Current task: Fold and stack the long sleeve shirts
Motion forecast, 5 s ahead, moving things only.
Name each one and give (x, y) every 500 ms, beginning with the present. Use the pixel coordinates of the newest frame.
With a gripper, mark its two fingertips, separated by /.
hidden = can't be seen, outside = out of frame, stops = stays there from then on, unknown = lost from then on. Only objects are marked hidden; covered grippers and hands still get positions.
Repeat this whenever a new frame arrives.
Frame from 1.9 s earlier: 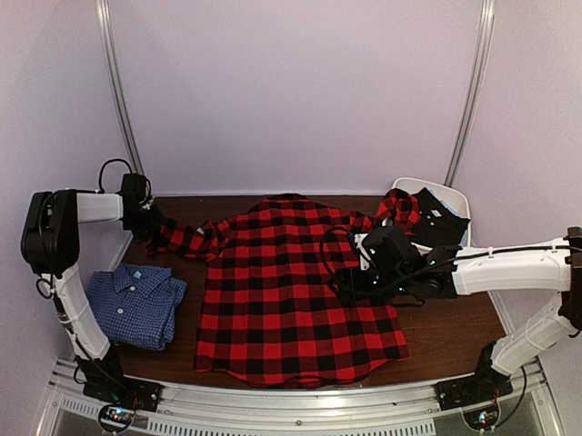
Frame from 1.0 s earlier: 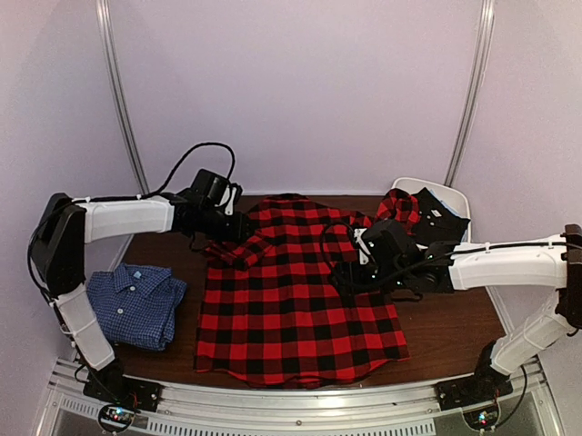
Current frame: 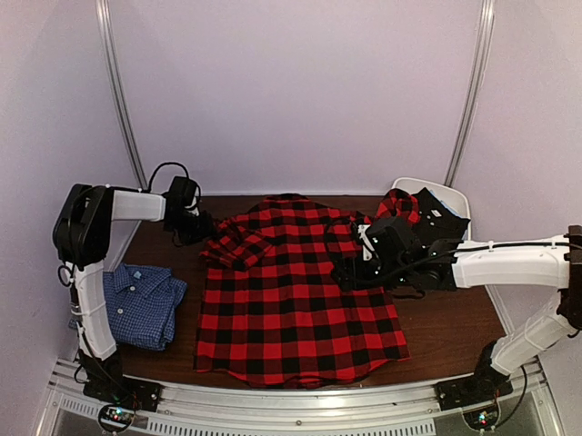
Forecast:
robot's left gripper: (204, 239)/(218, 233) (221, 228)/(221, 228) (243, 220)/(243, 220) (271, 256)/(271, 256) (281, 267)/(281, 267) (290, 270)/(290, 270) (296, 271)/(296, 271) (301, 274)/(301, 274) (281, 266)/(289, 265) (215, 283)/(225, 282) (188, 327)/(199, 325)
robot's right gripper: (332, 273)/(357, 271) (332, 273)/(357, 271) (332, 266)/(356, 265) (319, 257)/(342, 262) (297, 256)/(317, 267) (294, 259)/(312, 272) (296, 260)/(310, 272) (303, 267)/(306, 270) (306, 254)/(306, 254) (312, 178)/(312, 178) (310, 175)/(310, 175)

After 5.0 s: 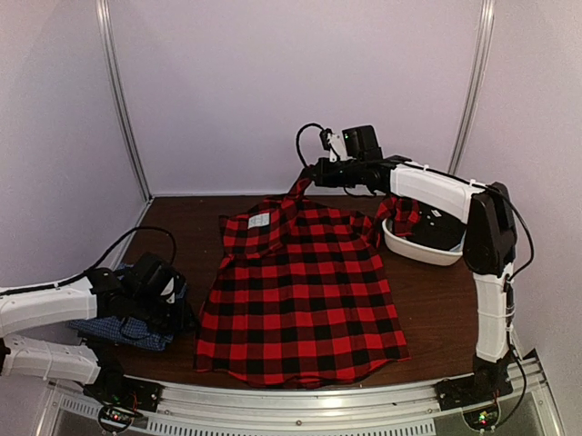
red and black plaid shirt: (303, 290) (303, 290) (303, 290) (303, 290) (301, 286) (310, 282) (318, 281) (320, 282) (321, 284) (321, 290) (321, 291)
robot's left gripper: (188, 328)/(200, 326) (191, 364)/(202, 363) (189, 368)/(198, 366) (195, 367)/(195, 367) (180, 352)/(180, 352) (231, 333)/(231, 333) (276, 339)/(276, 339) (283, 352)/(283, 352) (282, 355)/(289, 359) (273, 316)/(289, 321) (244, 280)/(262, 277)
robot's right gripper: (310, 174)/(310, 174) (310, 175)/(310, 175) (310, 179)/(310, 179) (310, 177)/(310, 177) (312, 148)/(312, 148) (327, 145)/(327, 145) (356, 146)/(356, 146) (362, 152)/(362, 152) (367, 155)/(367, 155) (356, 186)/(356, 186) (304, 239)/(304, 239)

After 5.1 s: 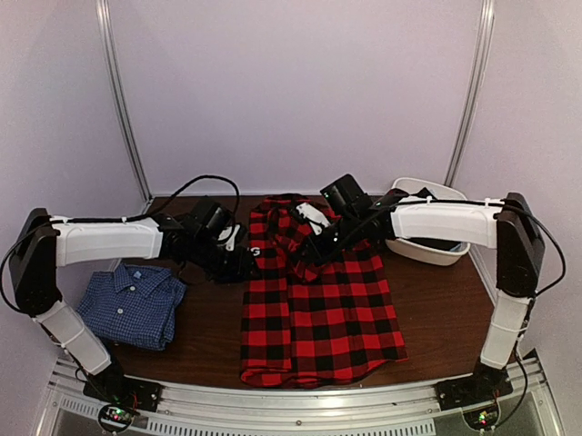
red and black plaid shirt: (321, 292) (321, 292) (321, 292) (321, 292) (321, 292) (321, 292) (321, 292) (321, 292) (309, 292) (292, 291) (288, 290)
robot's left gripper: (244, 279)/(261, 277) (239, 287)/(256, 284) (237, 290)/(254, 286) (237, 291)/(254, 288) (237, 293)/(254, 290) (236, 296)/(253, 293) (236, 300)/(253, 297) (248, 297)/(256, 295) (242, 296)/(242, 296) (214, 296)/(214, 296) (206, 272)/(215, 271)
robot's right gripper: (298, 255)/(298, 255) (285, 285)/(285, 285) (278, 308)/(278, 308) (272, 316)/(273, 315) (270, 326)/(272, 325) (264, 334)/(269, 328) (267, 321)/(281, 309) (305, 285)/(320, 280) (319, 272)/(334, 269) (324, 263)/(339, 261) (337, 258)/(352, 257)

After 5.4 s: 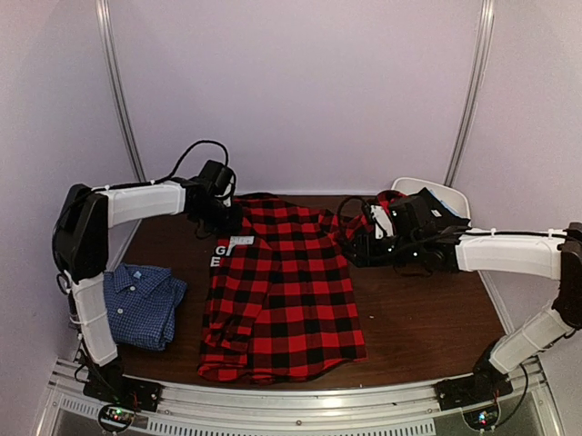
robot's left gripper: (234, 229)/(241, 228) (243, 222)/(248, 221) (247, 220)/(253, 219) (259, 212)/(268, 211) (289, 256)/(298, 256) (295, 249)/(304, 248) (289, 246)/(298, 246) (294, 241)/(304, 241) (306, 234)/(318, 233) (306, 242)/(321, 240) (311, 239)/(321, 237)
robot's right gripper: (343, 252)/(358, 252) (354, 246)/(369, 246) (361, 248)/(377, 248) (385, 216)/(403, 220) (406, 211)/(421, 218) (404, 207)/(420, 214) (402, 211)/(408, 214) (405, 194)/(405, 194) (370, 197)/(370, 197) (333, 197)/(333, 197) (325, 204)/(325, 204)

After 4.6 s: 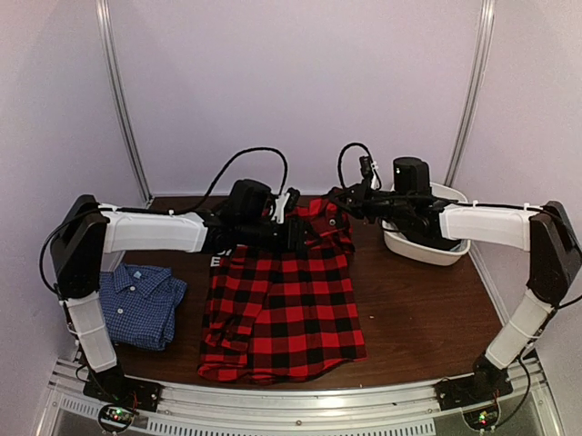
red and black plaid shirt: (280, 291) (280, 292) (280, 292) (279, 292) (277, 291) (283, 291) (292, 290) stops
robot's left gripper: (306, 243)/(321, 241) (315, 237)/(317, 237) (293, 225)/(293, 225) (259, 210)/(259, 210) (239, 200)/(239, 200) (245, 212)/(245, 212) (258, 225)/(258, 225) (262, 219)/(262, 219) (264, 217)/(264, 217) (270, 216)/(270, 216) (271, 221)/(271, 221)
robot's right gripper: (330, 199)/(330, 199) (325, 204)/(325, 204) (327, 223)/(338, 230) (346, 263)/(358, 266) (334, 272)/(342, 273) (324, 267)/(331, 268) (340, 252)/(347, 253) (353, 259)/(366, 260) (370, 312)/(384, 312) (385, 335)/(400, 336) (374, 337)/(388, 338)

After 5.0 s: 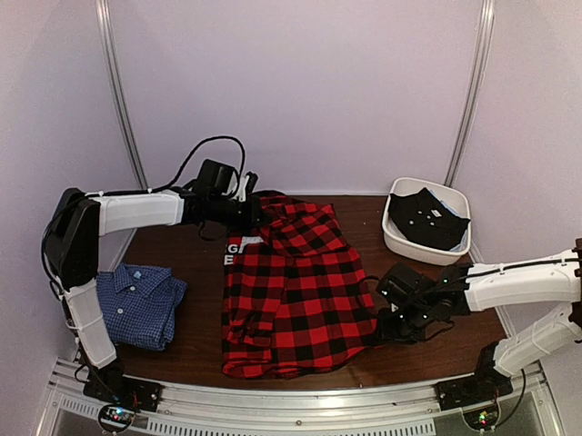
red and black plaid shirt: (296, 290) (295, 290) (295, 290) (294, 290) (293, 289) (290, 288) (283, 285) (275, 282) stops
robot's left gripper: (271, 221)/(271, 221) (269, 221)/(269, 221) (264, 227)/(264, 227) (261, 228)/(261, 228) (259, 220)/(259, 220) (259, 195)/(259, 195) (240, 173)/(240, 173) (214, 166)/(214, 166) (209, 140)/(209, 140) (209, 134)/(209, 134) (195, 158)/(195, 158)
robot's right gripper: (374, 337)/(388, 338) (374, 336)/(386, 337) (380, 340)/(391, 341) (379, 341)/(389, 341) (371, 340)/(371, 340) (387, 332)/(387, 332) (346, 321)/(346, 321) (309, 345)/(309, 345) (308, 335)/(308, 335) (298, 330)/(298, 330) (293, 343)/(293, 343)

